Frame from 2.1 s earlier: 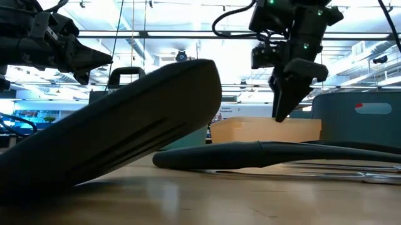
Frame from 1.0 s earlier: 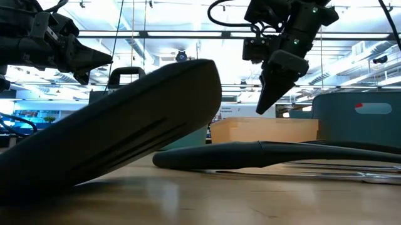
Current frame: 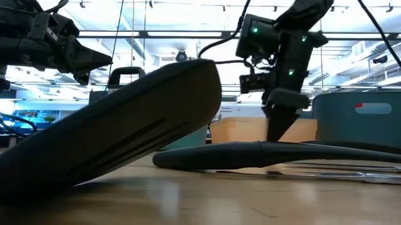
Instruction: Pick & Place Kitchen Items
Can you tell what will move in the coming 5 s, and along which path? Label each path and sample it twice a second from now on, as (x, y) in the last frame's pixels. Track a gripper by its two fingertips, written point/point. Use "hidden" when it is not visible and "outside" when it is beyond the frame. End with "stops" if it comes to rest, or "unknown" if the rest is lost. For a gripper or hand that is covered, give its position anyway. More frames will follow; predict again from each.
translucent orange bin: (264, 136) (268, 136) (273, 136) (273, 136) (269, 136) stops
robot's right gripper: (267, 147)/(266, 145) (250, 146)/(251, 146) (250, 146)/(250, 146) (263, 150)/(262, 150) (256, 148)/(255, 148) (255, 145)/(253, 144) (261, 98)/(257, 101) (321, 85)/(320, 85) (346, 96)/(343, 94) (371, 124)/(368, 122) (371, 121)/(368, 121)

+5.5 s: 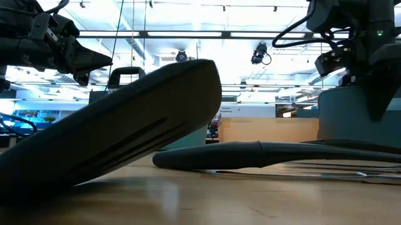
long black serving utensil: (279, 154) (279, 154) (279, 154) (279, 154) (279, 154) (279, 154) (279, 154) (279, 154) (279, 142) (319, 78) (367, 22)
silver table knife: (316, 176) (316, 176) (316, 176) (316, 176) (316, 176) (316, 176) (316, 176) (316, 175) (319, 178) (322, 182) (322, 182)
robot's right gripper: (376, 121)/(375, 121) (374, 115)/(367, 117) (313, 28)/(310, 35) (314, 10)/(314, 11) (290, 19)/(287, 27) (299, 40)/(289, 66) (328, 120)/(314, 128) (325, 170)/(313, 163) (316, 165)/(312, 163) (304, 71)/(301, 76) outside

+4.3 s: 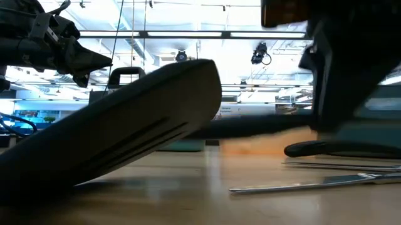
long black serving utensil: (282, 124) (375, 9) (355, 40) (335, 71) (323, 92) (325, 100) (326, 108) (327, 114) stops
robot's right gripper: (323, 130)/(319, 130) outside/(288, 2) (299, 21)/(302, 23) (306, 75)/(310, 74) (308, 95)/(312, 95) (310, 107)/(314, 106) (309, 108)/(314, 107) (309, 113)/(314, 112) (303, 110)/(311, 109) (270, 35)/(274, 40) outside

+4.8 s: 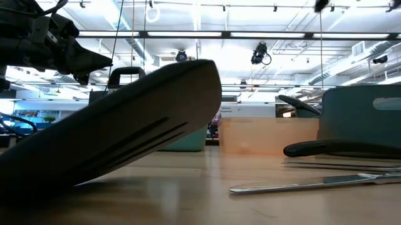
robot's right gripper: outside outside (333, 16)/(333, 17) (329, 25)/(328, 25) (315, 33)/(315, 33) (295, 42)/(295, 42) (311, 101)/(310, 101) (335, 132)/(323, 127) (329, 146)/(319, 137) (332, 154)/(323, 146) (337, 157)/(325, 152)

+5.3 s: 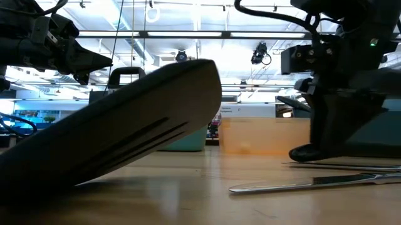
black slotted spatula: (108, 134) (108, 134) (108, 134) (108, 134) (108, 134) (108, 134) (108, 134) (108, 134) (110, 132) (122, 100) (127, 59)
robot's left gripper: (112, 63)/(112, 62) (110, 60)/(110, 60) (107, 51)/(106, 50) (102, 12)/(102, 12) (83, 30)/(79, 27) outside outside outside outside outside (64, 30)/(56, 33)
robot's right gripper: (324, 153)/(313, 147) (290, 115)/(283, 111) (283, 71)/(283, 71) outside outside outside outside outside outside stops

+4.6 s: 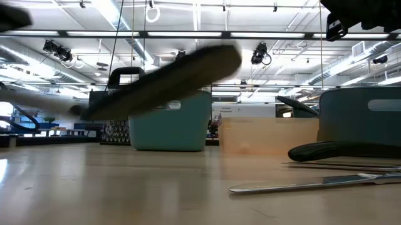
black slotted spatula: (125, 92) (127, 51) (128, 9) (158, 28) (169, 43) (166, 52) (177, 49) (196, 42) (193, 57) (183, 67) (177, 74)
robot's left gripper: outside (83, 22)/(77, 25) (141, 2)/(143, 5) (149, 16)/(149, 21) (136, 28)/(135, 33) (148, 42)/(149, 46) (150, 40)/(151, 44) (174, 40)/(173, 43) (177, 44)/(174, 47) (167, 51)/(163, 53) (169, 53)/(165, 56)
robot's right gripper: outside outside outside outside (314, 3)/(313, 4) (314, 3)/(314, 4) (309, 4)/(308, 5) (303, 13)/(303, 13) (298, 22)/(298, 23) (298, 24)/(297, 24) (297, 26)/(296, 26)

